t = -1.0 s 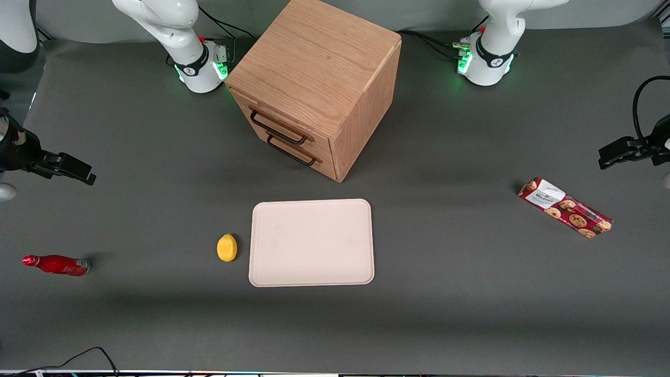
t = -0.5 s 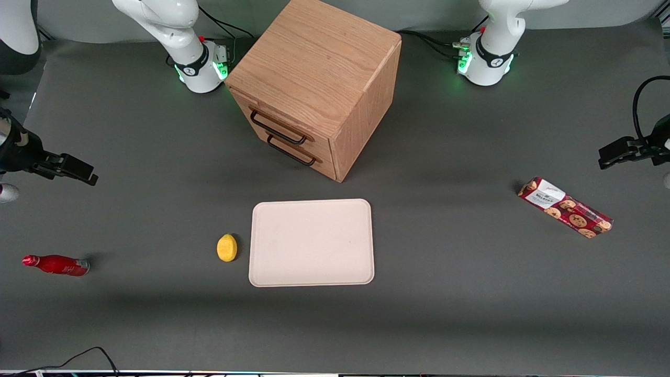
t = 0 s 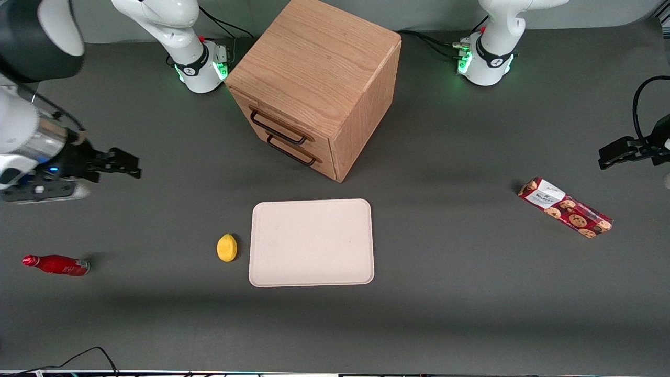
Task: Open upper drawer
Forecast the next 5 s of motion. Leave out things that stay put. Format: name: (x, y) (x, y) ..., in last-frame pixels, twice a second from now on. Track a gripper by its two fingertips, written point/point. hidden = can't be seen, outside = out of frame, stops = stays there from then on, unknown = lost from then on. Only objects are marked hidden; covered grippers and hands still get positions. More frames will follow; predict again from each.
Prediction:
wooden upper drawer with black handle: (312, 92) (312, 92) (312, 92) (312, 92) (312, 92) (312, 92) (311, 93) (309, 95) (304, 100) (296, 109) (286, 120)
gripper: (102, 179)/(140, 175) (165, 177)/(199, 161) (211, 163)/(242, 142) (244, 157)/(270, 135) (254, 153)/(279, 131) (258, 153)/(282, 132) (259, 155)/(282, 134) (260, 158)/(283, 138) (254, 165)/(278, 144) (243, 178)/(268, 158) (231, 192)/(257, 173)

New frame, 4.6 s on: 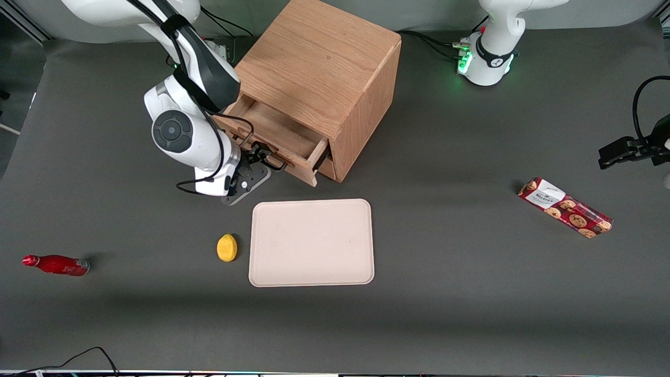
wooden upper drawer with black handle: (294, 111) (284, 122) (274, 133) (266, 141) (260, 148) (255, 154) (252, 157) stops
gripper: (241, 180)/(266, 161) (229, 195)/(254, 175) (217, 204)/(244, 185) (208, 212)/(235, 193) (201, 221)/(228, 202) (193, 228)/(220, 209) (189, 231)/(216, 212) (186, 231)/(214, 212) (176, 227)/(205, 207) (138, 224)/(174, 209) (50, 203)/(93, 205)

